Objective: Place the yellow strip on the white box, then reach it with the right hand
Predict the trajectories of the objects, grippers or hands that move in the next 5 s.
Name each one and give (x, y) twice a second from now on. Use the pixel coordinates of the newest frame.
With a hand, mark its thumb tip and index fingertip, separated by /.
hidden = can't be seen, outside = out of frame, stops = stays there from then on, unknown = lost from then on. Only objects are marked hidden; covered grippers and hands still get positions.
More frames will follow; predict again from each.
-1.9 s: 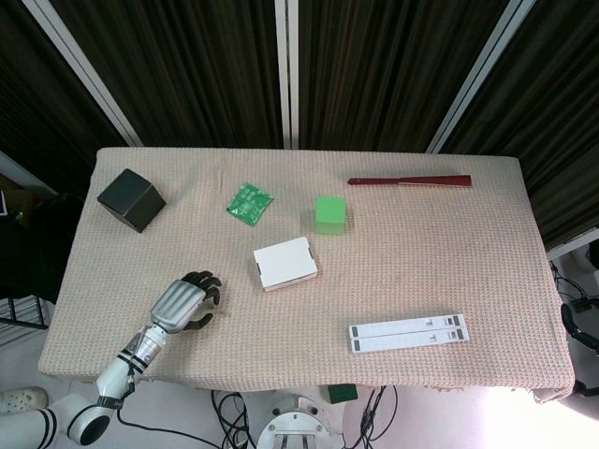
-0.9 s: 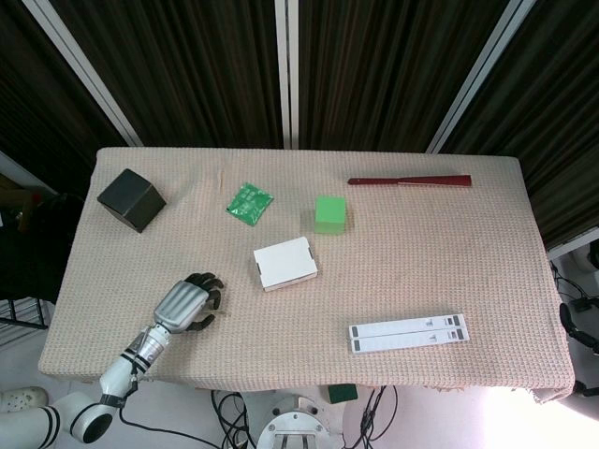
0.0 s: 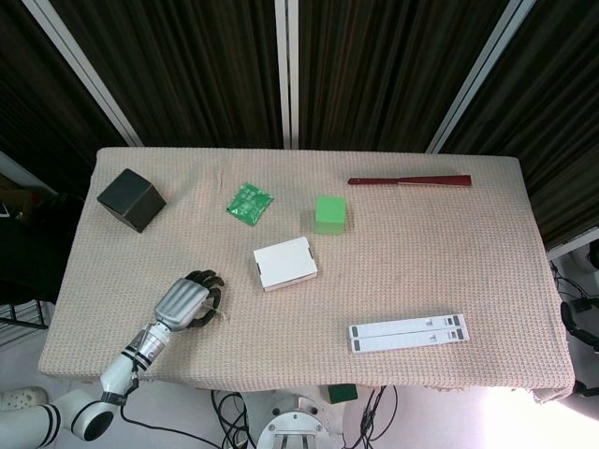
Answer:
pale yellow strip: (214, 310) (233, 290) (264, 268) (274, 266) (280, 265) stops
left robot hand: (214, 311)/(215, 307) (233, 292)/(236, 286) (267, 269)/(270, 264) (273, 266)/(275, 261) (277, 265)/(281, 258) (280, 265)/(293, 249) (241, 261)/(253, 235) (135, 307)/(138, 254) (107, 311)/(101, 256) stops
right robot hand: (564, 304)/(592, 246) (566, 304)/(592, 246) (565, 303)/(592, 246) (570, 302)/(594, 246) (572, 302)/(594, 246) (573, 302)/(594, 246) (543, 299)/(576, 245) (396, 319)/(392, 254) (305, 313)/(304, 267) (289, 307)/(289, 265) (288, 307)/(291, 268)

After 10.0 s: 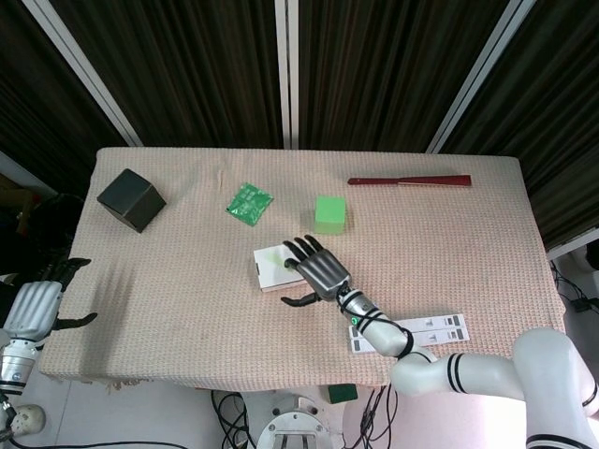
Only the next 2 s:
robot's right hand: (286, 267) (292, 271) (289, 272) (292, 272) (298, 259)

